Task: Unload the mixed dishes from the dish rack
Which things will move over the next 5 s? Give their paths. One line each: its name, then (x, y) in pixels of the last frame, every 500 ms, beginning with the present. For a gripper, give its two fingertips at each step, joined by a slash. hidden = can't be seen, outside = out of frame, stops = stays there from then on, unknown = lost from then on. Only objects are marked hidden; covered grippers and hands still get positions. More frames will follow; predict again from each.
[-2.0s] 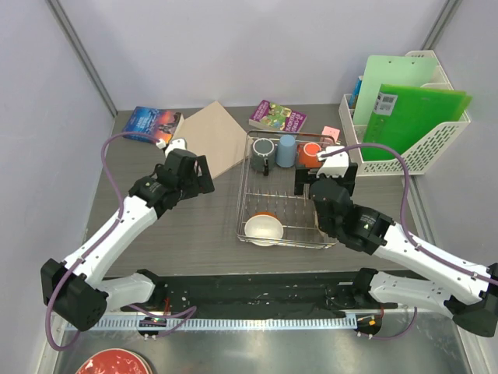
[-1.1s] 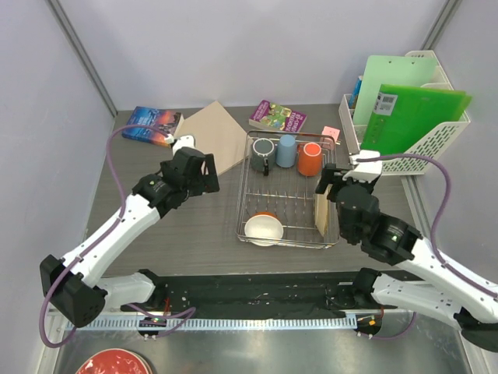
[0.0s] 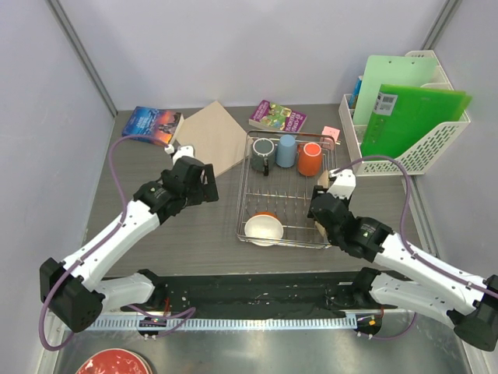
cream plate with bird pattern: (321, 206) (321, 206) (324, 202) (326, 200) (320, 179) (311, 159) (292, 164) (264, 194) (255, 205) (252, 202) (252, 200)
robot's left gripper: (185, 196)/(214, 191) (186, 197)/(215, 192) (200, 203)/(227, 198) (199, 202)/(226, 197) (193, 198)/(221, 192) (182, 183)/(212, 177) (180, 175)/(209, 170) (198, 163)/(227, 164) (200, 166)/(227, 169) (215, 186)/(239, 190) (230, 189)/(236, 189)
robot's right gripper: (314, 201)/(330, 202) (313, 203)/(319, 203) (319, 199)/(324, 199) (320, 198)/(325, 199) (316, 176)/(321, 176) (286, 164)/(291, 161) (298, 173)/(301, 169) (262, 215)/(263, 211) (254, 225)/(254, 221) (252, 219)/(252, 216) (251, 218)/(252, 214)

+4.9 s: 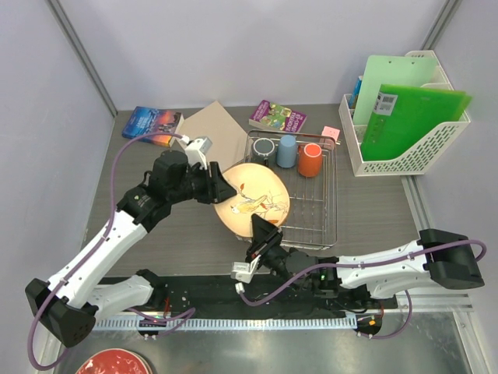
cream plate with bird pattern: (251, 200) (254, 200) (241, 182) (213, 158) (192, 142) (187, 123) (177, 118) (169, 119) stops
robot's left gripper: (228, 190)/(236, 191) (235, 187)/(236, 187) (220, 178)/(221, 177) (191, 152)/(192, 151) (147, 152)/(148, 150) (171, 125)/(172, 124) (151, 131)/(152, 130) (154, 131)/(154, 124) (139, 133)/(139, 111) (208, 122)/(229, 105) (223, 180)/(252, 186)
robot's right gripper: (251, 219)/(251, 215) (252, 218)/(253, 215) (248, 214)/(258, 195) (293, 175)/(332, 165) (310, 188)/(344, 184) (294, 195)/(328, 188) (303, 192)/(337, 188) (293, 191)/(327, 186) (300, 188)/(333, 185) (295, 189)/(328, 186) (300, 186)/(333, 184)

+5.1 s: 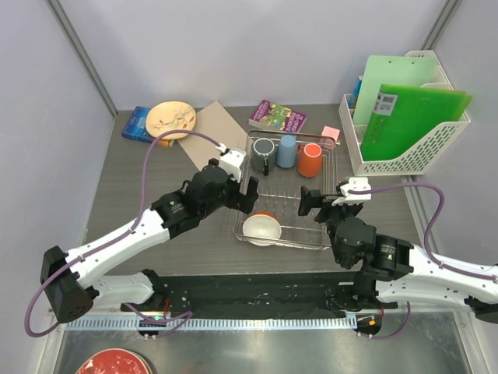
orange bowl with white interior: (262, 228) (262, 228) (262, 228) (263, 228) (266, 229) (266, 224) (268, 213) (206, 167) (162, 162) (160, 148) (175, 127)
robot's left gripper: (232, 182)/(258, 195) (253, 199)/(265, 221) (257, 213)/(263, 226) (256, 215)/(258, 218) (257, 217)/(258, 219) (254, 217)/(256, 219) (250, 200)/(251, 201) (174, 163)/(175, 163) (150, 180)/(151, 179) (136, 118)/(137, 117) (171, 132)/(172, 131)
robot's right gripper: (302, 187)/(335, 186) (302, 192)/(335, 190) (300, 194)/(333, 192) (297, 195)/(330, 193) (297, 197)/(329, 195) (297, 197)/(329, 196) (297, 196)/(329, 196) (301, 195)/(331, 196) (302, 199)/(332, 200) (296, 202)/(326, 202) (298, 199)/(329, 198)

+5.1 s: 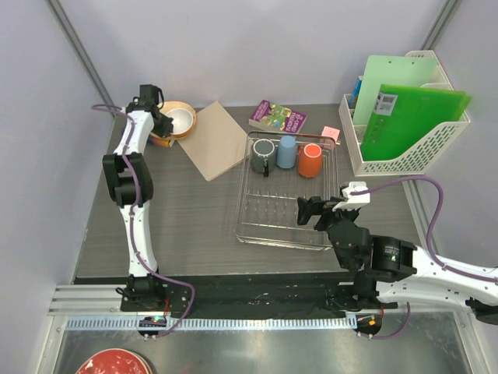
orange bowl with white interior: (178, 122) (173, 108) (168, 114) stops
robot's left gripper: (170, 134)/(171, 133) (166, 120)/(167, 119) (163, 128)/(163, 127) (158, 134)/(164, 116) (149, 108)/(157, 82) (218, 148)/(243, 137) (243, 166)/(264, 160) (257, 168)/(274, 164) (256, 171)/(268, 167) (257, 172)/(261, 171) (257, 173)/(261, 172)
robot's right gripper: (299, 199)/(330, 198) (299, 200)/(330, 199) (302, 200)/(333, 200) (302, 202)/(332, 201) (298, 205)/(329, 204) (306, 195)/(338, 196) (307, 190)/(339, 192) (309, 194)/(340, 196) (311, 196)/(342, 198) (310, 198)/(341, 200) (307, 199)/(338, 201)

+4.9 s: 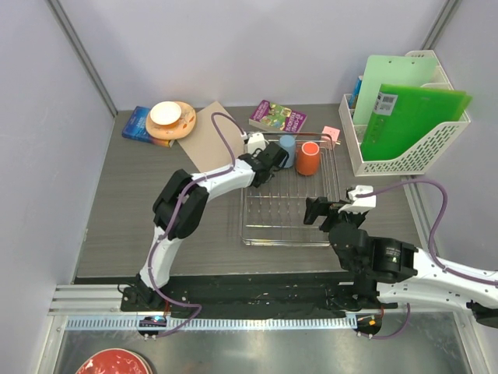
dark green mug: (263, 157) (261, 158) (262, 168) (259, 154) (253, 134) (254, 162) (255, 161) (257, 164) (259, 170) (263, 169) (269, 163)
robot's left gripper: (256, 174)/(260, 173) (262, 159)/(266, 158) (262, 160)/(266, 159) (244, 137)/(247, 135) (253, 121)/(256, 118) (252, 144)/(255, 141) (251, 141)/(254, 138) (257, 146)/(259, 144) (256, 150)/(259, 147) (260, 152)/(262, 149) (233, 140)/(251, 121)
robot's right gripper: (308, 199)/(338, 201) (304, 201)/(335, 201) (304, 201)/(335, 201) (307, 197)/(338, 198) (286, 190)/(318, 184) (278, 171)/(310, 168) (264, 176)/(295, 169) (254, 172)/(284, 165) (266, 160)/(286, 159) (272, 163)/(275, 163) (283, 159)/(286, 159)

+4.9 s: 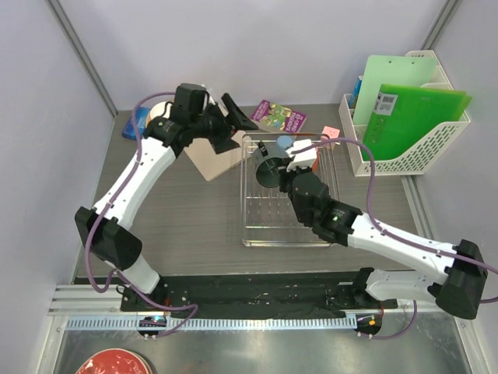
dark green mug: (270, 165) (259, 143) (227, 146) (201, 178) (208, 190) (212, 198) stops
robot's left gripper: (241, 144)/(257, 127) (189, 149)/(213, 132) (138, 175)/(161, 155) (139, 186)/(163, 168) (143, 196)/(167, 179) (145, 199)/(170, 182) (150, 200)/(175, 184) (161, 205)/(184, 189) (166, 204)/(190, 189) stops
robot's right gripper: (282, 162)/(285, 161) (276, 140)/(279, 139) (240, 149)/(243, 148) (214, 177)/(216, 176) (220, 189)/(222, 188) (220, 197)/(226, 193) (225, 166)/(241, 159) (307, 168)/(326, 169) (297, 159)/(320, 161) (298, 152)/(320, 154) (298, 150)/(319, 152)

